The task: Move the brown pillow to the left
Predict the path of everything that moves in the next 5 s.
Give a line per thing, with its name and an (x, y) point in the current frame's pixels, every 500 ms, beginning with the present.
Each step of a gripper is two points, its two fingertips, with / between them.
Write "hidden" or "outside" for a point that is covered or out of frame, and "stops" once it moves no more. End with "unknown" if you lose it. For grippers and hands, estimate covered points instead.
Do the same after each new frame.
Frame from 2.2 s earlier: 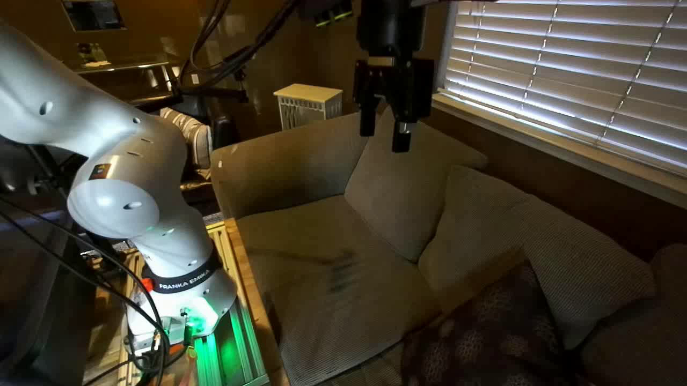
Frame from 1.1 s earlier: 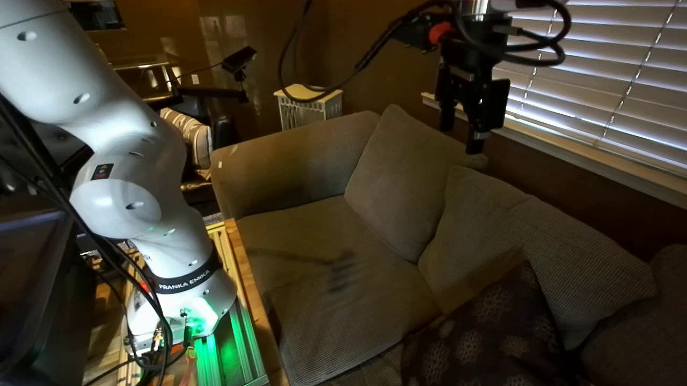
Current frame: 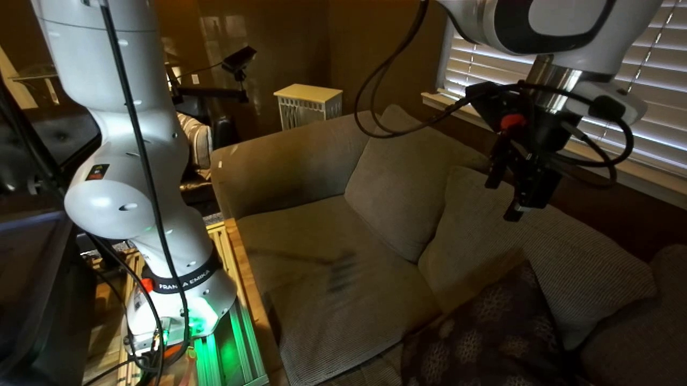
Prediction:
gripper: (509, 219)/(491, 189) (515, 226)/(511, 197) (548, 251)/(550, 221) (563, 281)/(568, 253) (555, 318)/(561, 290) (553, 340)/(559, 312) (538, 344)/(546, 319) (532, 341)/(539, 321) (529, 331)/(531, 324) (523, 318)/(523, 317) (511, 308)/(511, 307)

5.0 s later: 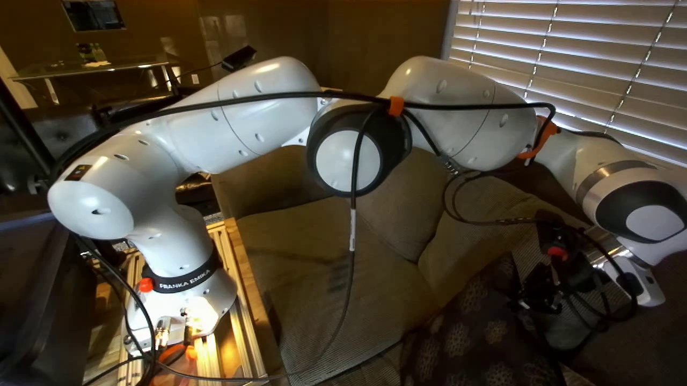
brown floral pillow: (481, 346) (475, 343) (469, 340) (462, 336) (455, 332) (435, 323) (411, 309) (399, 291) (395, 271) (393, 255) (393, 241)
gripper: (511, 308)/(511, 307) (498, 300)/(498, 299) (483, 293)/(482, 292) (462, 280)/(462, 279) (444, 270)/(444, 269) (420, 255)/(420, 254) (400, 238)/(400, 237) (391, 222)/(390, 221) (384, 202)/(383, 201) (377, 187)/(377, 186) (373, 169)/(373, 169)

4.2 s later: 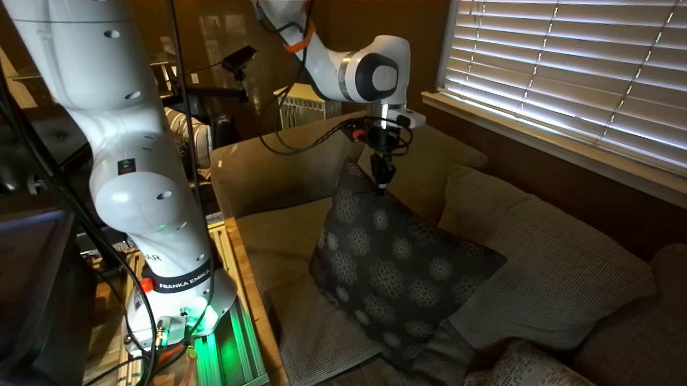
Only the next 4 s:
brown floral pillow: (393, 264) (393, 249) (393, 235) (385, 224) (372, 216) stops
gripper: (380, 196)/(380, 196) (376, 179)/(376, 179) (371, 166)/(371, 165) (366, 164)/(366, 163) (355, 152)/(354, 151) (371, 132)/(367, 123) (386, 138)/(381, 122) (400, 152)/(400, 137) (432, 168)/(430, 152)

